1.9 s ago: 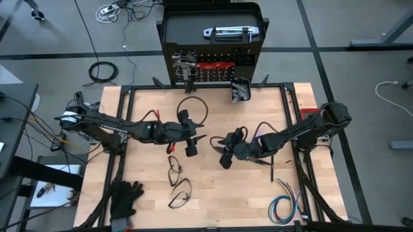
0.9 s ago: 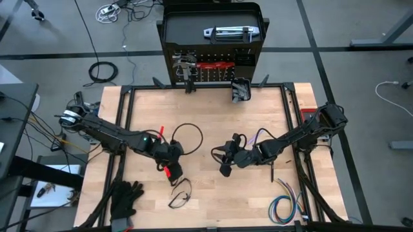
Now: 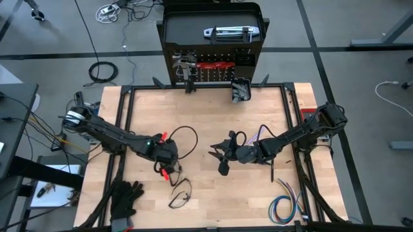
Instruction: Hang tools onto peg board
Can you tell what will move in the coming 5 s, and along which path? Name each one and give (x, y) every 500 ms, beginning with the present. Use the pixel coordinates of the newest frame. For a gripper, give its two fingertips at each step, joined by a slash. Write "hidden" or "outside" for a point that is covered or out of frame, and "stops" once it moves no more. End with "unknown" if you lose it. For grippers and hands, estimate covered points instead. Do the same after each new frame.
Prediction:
clear safety glasses with black frame: (174, 171) (172, 166) hidden hidden hidden hidden (186, 138) (187, 142) (188, 146) (191, 149) (195, 151)
robot's left gripper: (167, 152)/(170, 159) (175, 145)/(176, 152) (174, 130)/(175, 137) (181, 134)/(184, 141) (177, 138)/(181, 144) (179, 145)/(180, 147) (184, 144)/(184, 145) (185, 144)/(185, 145) (183, 151)/(183, 152) (186, 160)/(185, 161) (190, 165)/(190, 166)
robot's right gripper: (209, 153)/(211, 147) (209, 153)/(211, 147) (209, 153)/(211, 147) (210, 155)/(211, 149) (209, 155)/(211, 149) (209, 155)/(211, 149) (219, 149)/(221, 143) (211, 154)/(212, 148) (201, 140)/(202, 135) (206, 149)/(206, 142) (206, 155)/(205, 147)

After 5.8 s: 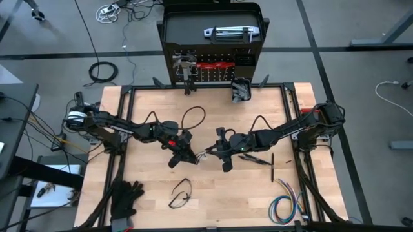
clear safety glasses with black frame: (203, 155) (208, 150) (208, 146) (206, 146) (207, 147) stops
robot's left gripper: (197, 159)/(196, 162) (197, 146)/(196, 155) (199, 142)/(200, 151) (200, 139)/(201, 153) (203, 138)/(204, 151) (204, 142)/(204, 150) (205, 140)/(204, 156) (210, 145)/(208, 159) (210, 149)/(209, 156) (209, 150)/(208, 156) (206, 149)/(206, 156)
robot's right gripper: (206, 153)/(206, 151) (207, 148)/(207, 146) (206, 141)/(206, 139) (206, 144)/(206, 142) (205, 147)/(205, 145) (204, 150)/(204, 148) (202, 151)/(202, 150) (202, 150)/(201, 149) (202, 150)/(202, 149) (206, 150)/(206, 149) (212, 149)/(212, 145)

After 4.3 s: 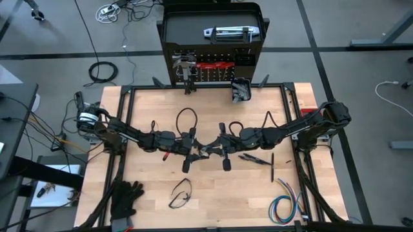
clear safety glasses with black frame: (205, 151) (206, 150) (208, 150) (208, 144) (208, 137) (206, 137) (208, 136) (209, 135) (208, 134) (205, 133) (207, 137)
robot's left gripper: (210, 149)/(209, 156) (207, 149)/(206, 156) (206, 149)/(206, 155) (205, 143)/(205, 149) (206, 137)/(206, 143) (206, 136)/(206, 142) (205, 133)/(206, 139) (205, 135)/(206, 141) (205, 135)/(206, 142) (206, 135)/(206, 142) (206, 143)/(206, 150)
robot's right gripper: (203, 150)/(203, 148) (210, 150)/(210, 148) (217, 150)/(217, 144) (227, 150)/(229, 144) (223, 132)/(226, 128) (215, 133)/(218, 128) (217, 137)/(220, 131) (212, 128)/(215, 123) (230, 127)/(234, 121) (240, 131)/(244, 126) (228, 142)/(231, 136)

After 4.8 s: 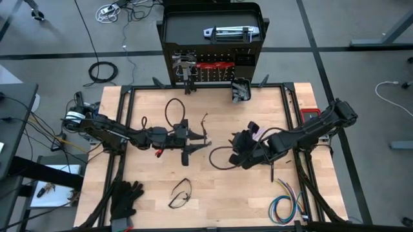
clear safety glasses with black frame: (205, 132) (213, 143) (228, 143) (235, 139) (235, 138) (233, 140) (223, 148) (221, 148) (221, 148) (222, 149) (221, 140)
robot's left gripper: (206, 138)/(206, 145) (206, 147)/(205, 153) (204, 150)/(204, 154) (205, 145)/(206, 151) (206, 142)/(206, 150) (205, 139)/(205, 147) (213, 143)/(211, 156) (220, 145)/(218, 155) (219, 149)/(219, 152) (219, 149)/(219, 153) (215, 142)/(216, 146)
robot's right gripper: (229, 140)/(233, 134) (220, 141)/(222, 135) (223, 140)/(225, 134) (236, 154)/(236, 147) (238, 154)/(239, 148) (239, 153)/(240, 152) (226, 161)/(226, 160) (223, 161)/(223, 160) (222, 161)/(222, 159) (221, 152)/(222, 147) (240, 135)/(243, 130)

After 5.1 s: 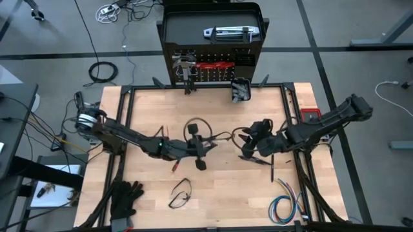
clear safety glasses with black frame: (220, 138) (220, 136) (221, 135) (220, 133) (215, 126) (193, 109) (170, 95) (170, 87) (170, 78) (173, 76) (177, 74)
robot's left gripper: (215, 139)/(216, 143) (216, 132)/(218, 137) (217, 135)/(219, 140) (216, 133)/(218, 138) (211, 127)/(212, 132) (187, 112)/(190, 115) (168, 98)/(171, 100) (163, 86)/(167, 88) (168, 81)/(171, 82) (173, 80)/(177, 81) (174, 78)/(177, 80)
robot's right gripper: (239, 135)/(242, 131) (229, 129)/(233, 125) (220, 130)/(223, 125) (226, 134)/(230, 130) (239, 135)/(244, 131) (226, 133)/(229, 129) (221, 124)/(223, 121) (221, 124)/(223, 121) (220, 125)/(222, 123) (220, 129)/(222, 127) (221, 131)/(222, 128)

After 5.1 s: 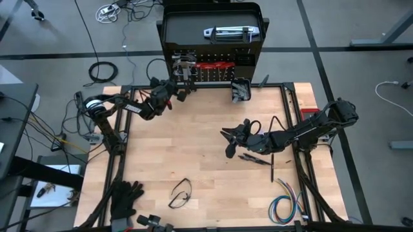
robot's left gripper: (173, 77)/(177, 79) (174, 77)/(178, 79) (176, 77)/(180, 80) (174, 80)/(182, 85) (174, 84)/(182, 90) (176, 118)/(181, 125) (169, 159)/(172, 167) (167, 178)/(172, 184) (169, 186)/(173, 194) (167, 183)/(171, 191) (168, 180)/(172, 188)

